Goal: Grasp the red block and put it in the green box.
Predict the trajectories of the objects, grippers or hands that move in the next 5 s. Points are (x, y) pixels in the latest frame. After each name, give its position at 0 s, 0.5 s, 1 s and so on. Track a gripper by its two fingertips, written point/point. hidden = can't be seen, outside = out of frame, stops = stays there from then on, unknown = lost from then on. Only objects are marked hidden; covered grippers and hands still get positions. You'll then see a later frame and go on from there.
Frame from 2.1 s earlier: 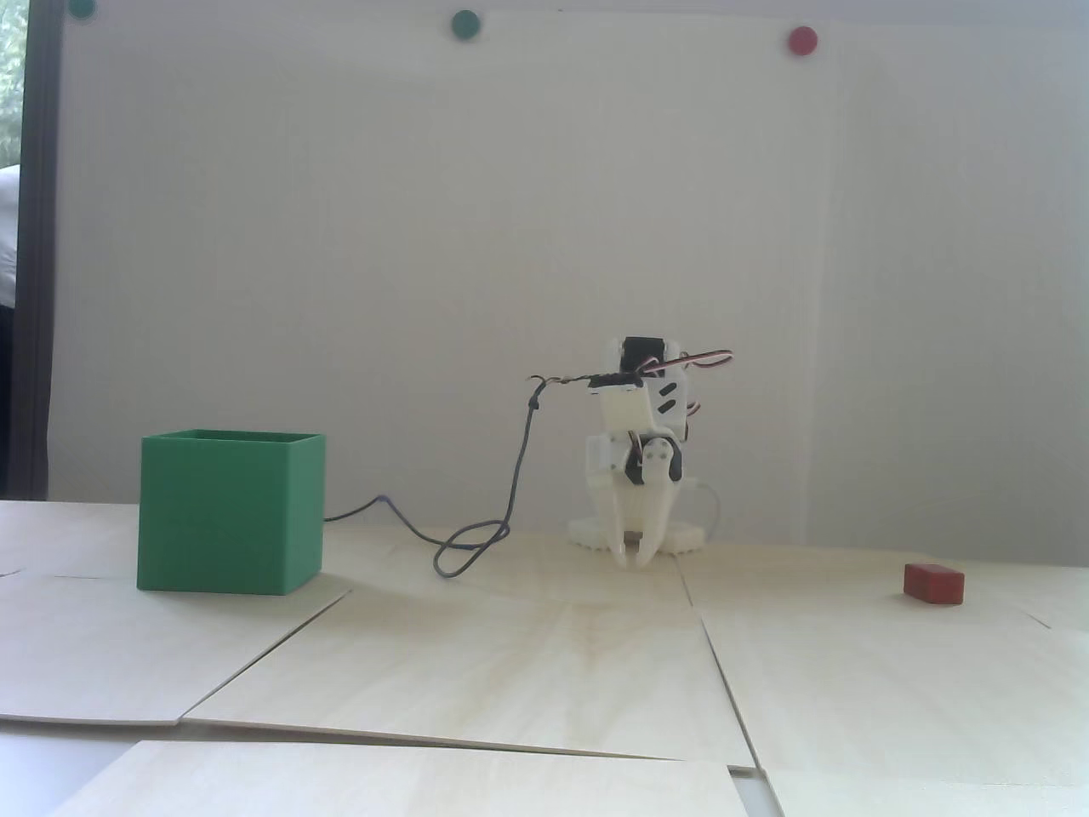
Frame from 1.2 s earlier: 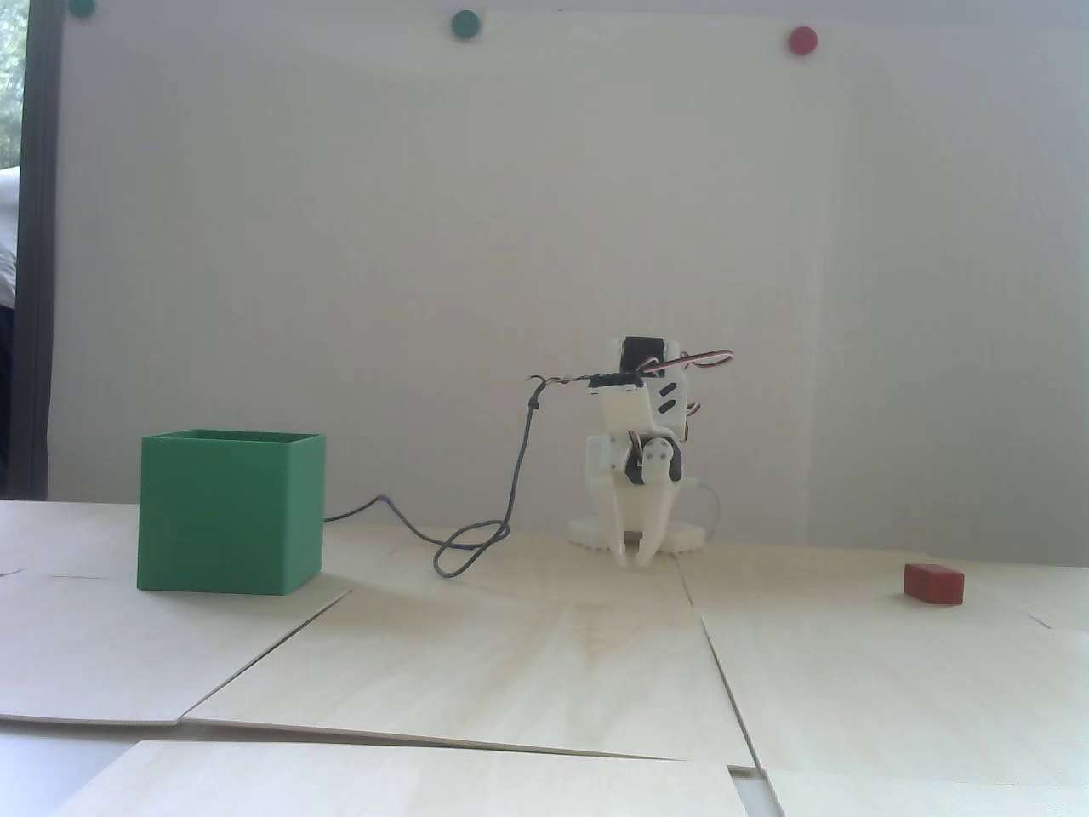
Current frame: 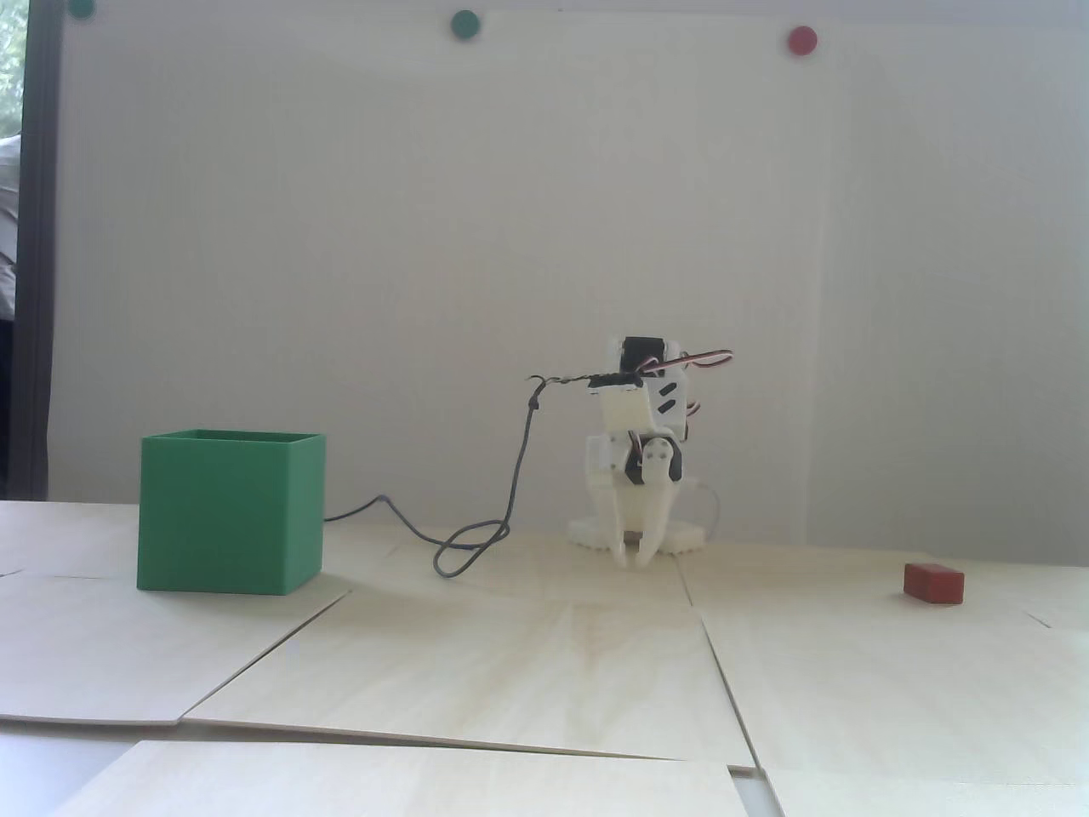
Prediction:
gripper: (627, 557)/(627, 557) (627, 557)/(627, 557) (627, 557)/(627, 557) (657, 550)/(657, 550) (739, 420)/(756, 418) (793, 474)/(811, 474) (875, 497)/(890, 496) (860, 525)/(876, 525) (871, 536)/(887, 536) (890, 526)/(906, 525) (923, 523)/(937, 523)

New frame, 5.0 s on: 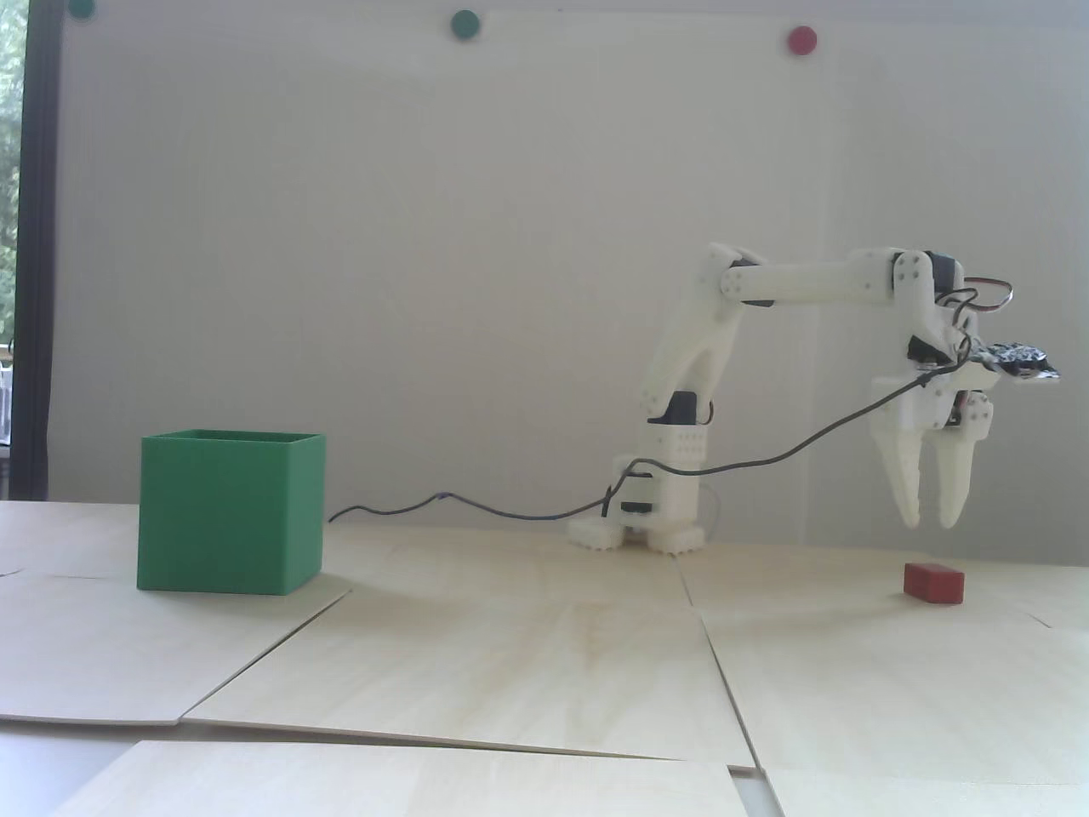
red block: (932, 584) (932, 584) (932, 584) (935, 583) (945, 581) (921, 559) (762, 439) (515, 319) (411, 338) (307, 357) (279, 341)
gripper: (923, 523)/(937, 523) (910, 554)/(925, 553) (922, 555)/(938, 555) (922, 561)/(938, 561) (909, 593)/(936, 593) (910, 597)/(919, 597) (798, 427)/(809, 426) (414, 317)/(420, 315) (358, 341)/(361, 339) (279, 372)/(281, 370) (283, 327)/(286, 325)

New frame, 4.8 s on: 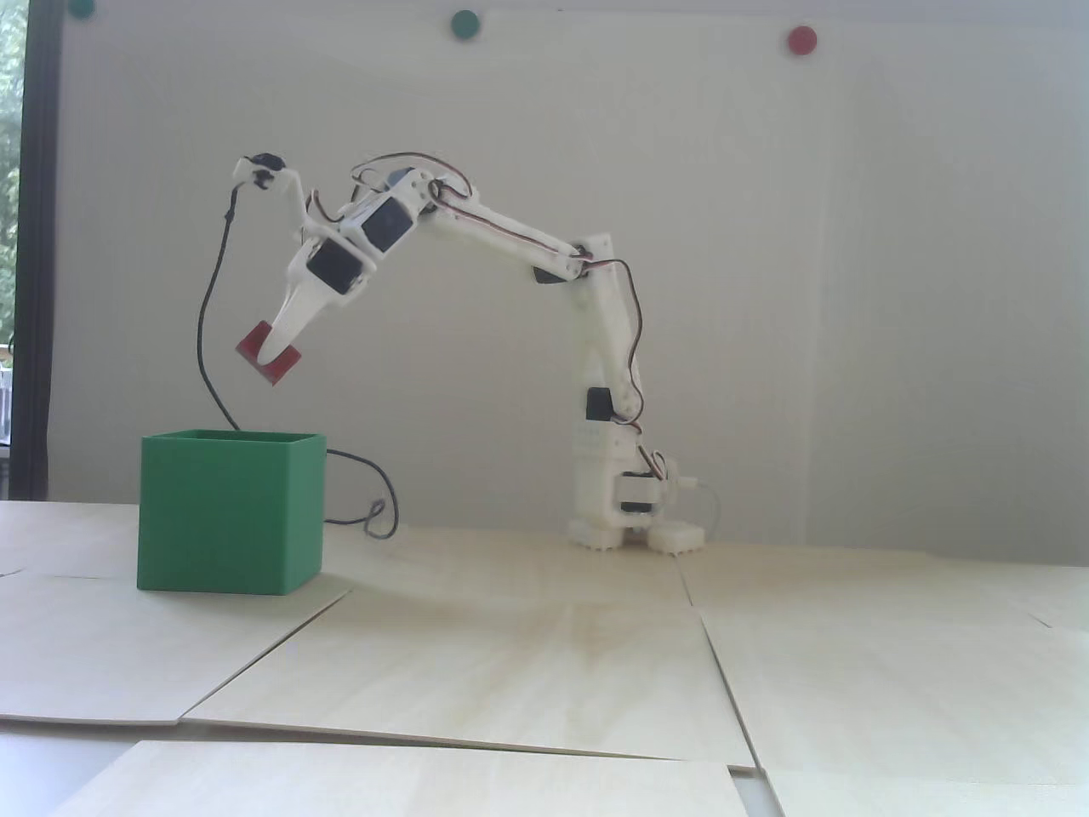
red block: (269, 352) (294, 325) (289, 368) hidden hidden hidden hidden hidden hidden hidden hidden
gripper: (267, 347)/(269, 345) (290, 326)/(293, 324) (283, 366)/(287, 365) (278, 365)/(285, 361) (284, 369)/(291, 365) (488, 280)/(489, 279) (537, 376)/(537, 376) (566, 537)/(566, 537) (624, 566)/(624, 566) (636, 569)/(637, 569) (636, 569)/(637, 569)

